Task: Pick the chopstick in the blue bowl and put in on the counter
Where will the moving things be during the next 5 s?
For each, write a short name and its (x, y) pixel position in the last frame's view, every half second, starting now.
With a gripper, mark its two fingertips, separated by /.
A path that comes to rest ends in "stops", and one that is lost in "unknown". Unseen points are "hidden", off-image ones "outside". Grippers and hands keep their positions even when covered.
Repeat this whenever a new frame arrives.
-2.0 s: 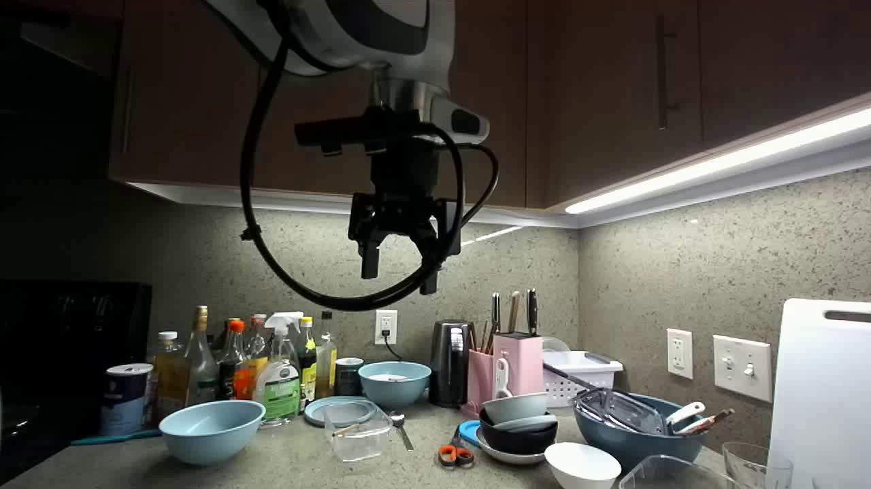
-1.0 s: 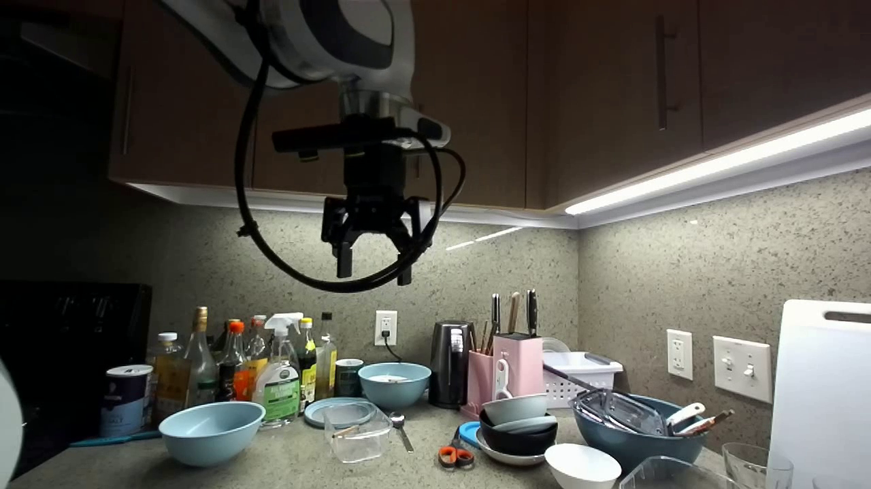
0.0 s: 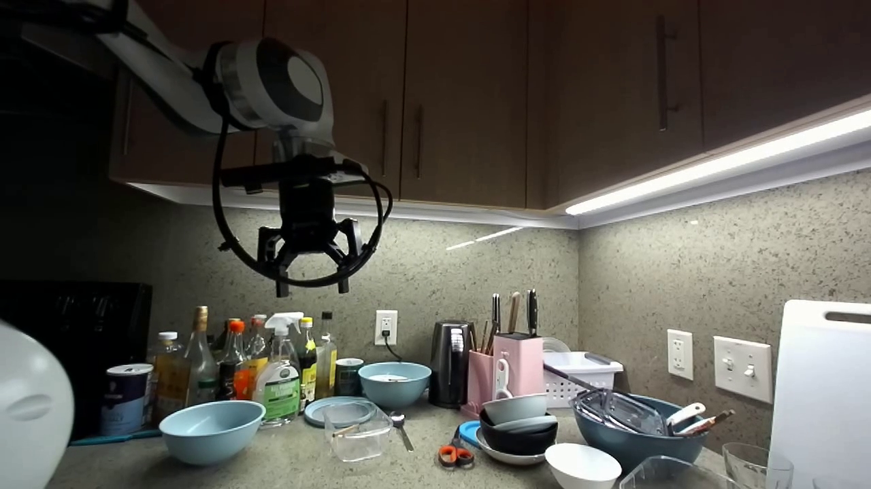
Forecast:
gripper: (342, 293)/(287, 298) (343, 282)/(290, 294) (352, 275)/(308, 293) (354, 278)/(311, 295) (391, 316)/(354, 332) (401, 326)/(367, 344) (395, 352)/(357, 368) (402, 365)/(364, 381) (395, 371)/(360, 386) (400, 371)/(368, 386) (399, 376)/(367, 391)

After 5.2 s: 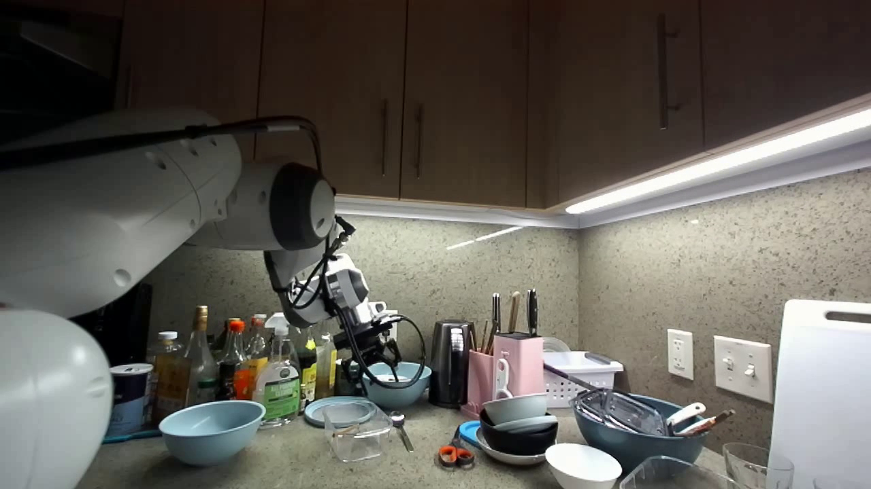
gripper: (397, 381)/(368, 394) (383, 385)/(371, 392) (374, 386)/(372, 387) (374, 376)/(372, 377) (377, 365)/(375, 366) (379, 359)/(374, 361) (382, 360)/(364, 367) (385, 362)/(357, 371) (388, 366)/(359, 376) (392, 379)/(361, 393) (391, 381)/(360, 395)

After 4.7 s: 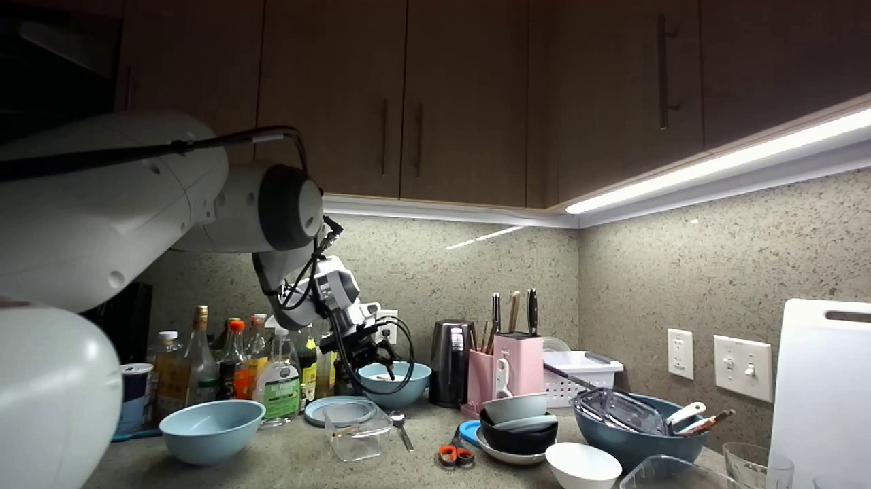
wooden chopstick: (386, 378) (386, 378) (386, 378) (386, 378) (386, 378) (386, 378) (386, 378) (386, 376) (383, 373) (378, 371) (363, 373)
gripper: (392, 380)/(361, 394) (389, 376)/(358, 389) (380, 379)/(363, 386) (382, 376)/(357, 386) (384, 375)/(353, 387) (381, 380)/(361, 387) (375, 383)/(370, 385) (375, 380)/(372, 381) (372, 369)/(370, 370) (367, 369)/(365, 369) (357, 368)/(355, 369)

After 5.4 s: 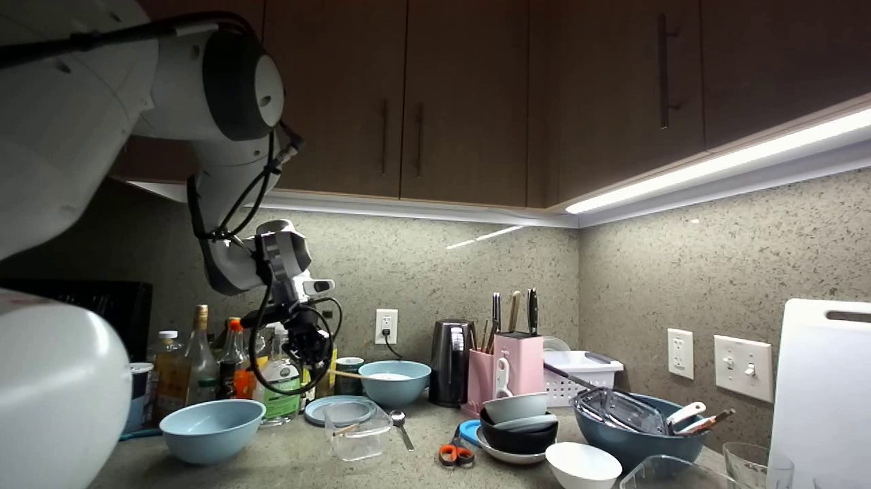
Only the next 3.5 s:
wooden chopstick: (351, 375) (330, 384) (309, 394) (292, 395) (264, 436) (245, 465) stops
gripper: (320, 379)/(318, 379) (313, 374)/(310, 374) (282, 389)/(279, 390) (282, 368)/(279, 368) (295, 338)/(293, 339) (298, 347)/(290, 349) (285, 363)/(264, 367) (275, 379)/(250, 380)

